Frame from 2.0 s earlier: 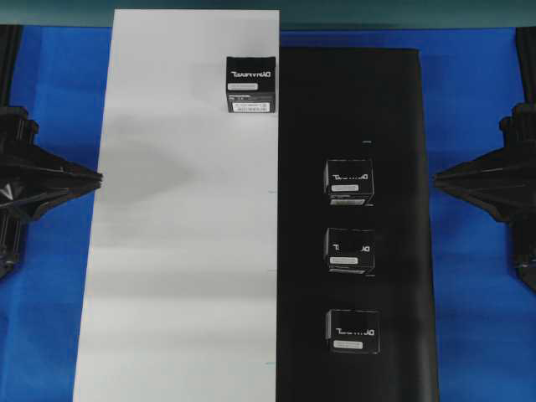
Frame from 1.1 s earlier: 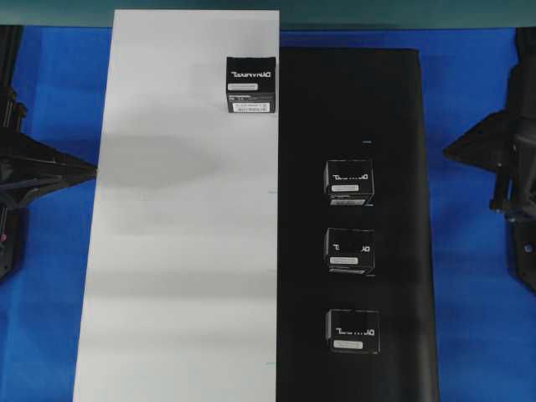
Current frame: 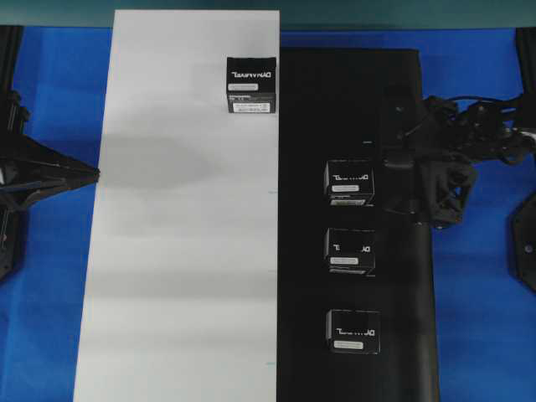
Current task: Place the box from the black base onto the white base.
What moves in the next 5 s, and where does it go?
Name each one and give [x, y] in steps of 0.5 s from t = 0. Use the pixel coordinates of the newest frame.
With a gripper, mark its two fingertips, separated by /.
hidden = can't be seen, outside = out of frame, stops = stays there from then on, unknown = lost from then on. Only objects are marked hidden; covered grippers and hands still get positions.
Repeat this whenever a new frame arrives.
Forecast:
black Dynamixel box: [349, 183] [349, 182] [346, 178] [344, 175] [347, 171] [353, 166] [355, 161] [289, 155] [257, 155] [250, 156] [248, 158]
robot's right gripper: [385, 213]/[383, 157] [355, 204]/[355, 149] [345, 203]/[351, 149] [338, 204]/[346, 151] [342, 198]/[347, 166] [362, 196]/[364, 160] [361, 184]/[361, 144] [283, 173]/[283, 133] [255, 176]/[256, 138] [248, 176]/[249, 138] [250, 184]/[251, 147]

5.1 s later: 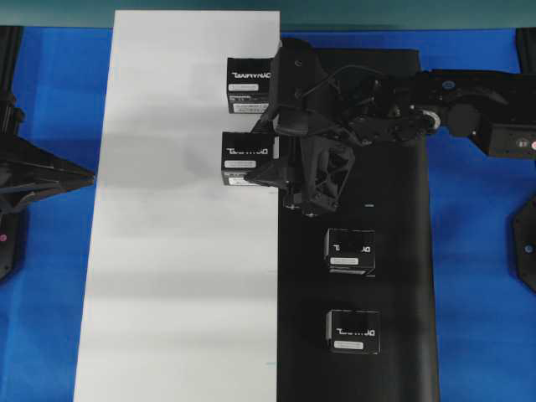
robot's left gripper: [65, 162]/[65, 162] [65, 162]/[65, 162] [67, 165]/[67, 165] [66, 165]/[66, 165] [67, 169]/[67, 169] [75, 175]/[75, 175] [73, 175]/[73, 175] stops
robot's right gripper: [250, 184]/[252, 147] [251, 183]/[252, 148] [246, 192]/[249, 128] [282, 184]/[281, 112] [375, 196]/[372, 121] [432, 217]/[423, 142] [449, 225]/[439, 151] [454, 226]/[444, 152] [455, 228]/[445, 155] stops

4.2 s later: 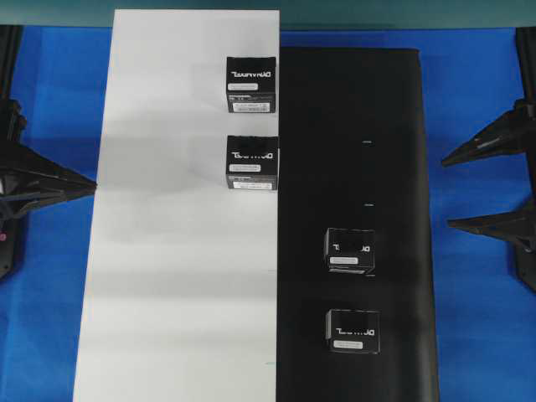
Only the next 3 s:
robot's left gripper: [71, 174]/[71, 175] [70, 174]/[70, 174] [68, 174]/[68, 174] [57, 169]/[57, 169] [43, 169]/[43, 169] [47, 177]/[47, 177] [63, 187]/[63, 187]
robot's right gripper: [455, 229]/[444, 156] [455, 229]/[445, 156] [454, 230]/[444, 158] [454, 229]/[444, 157] [453, 229]/[444, 158] [467, 233]/[458, 163] [494, 233]/[484, 162]

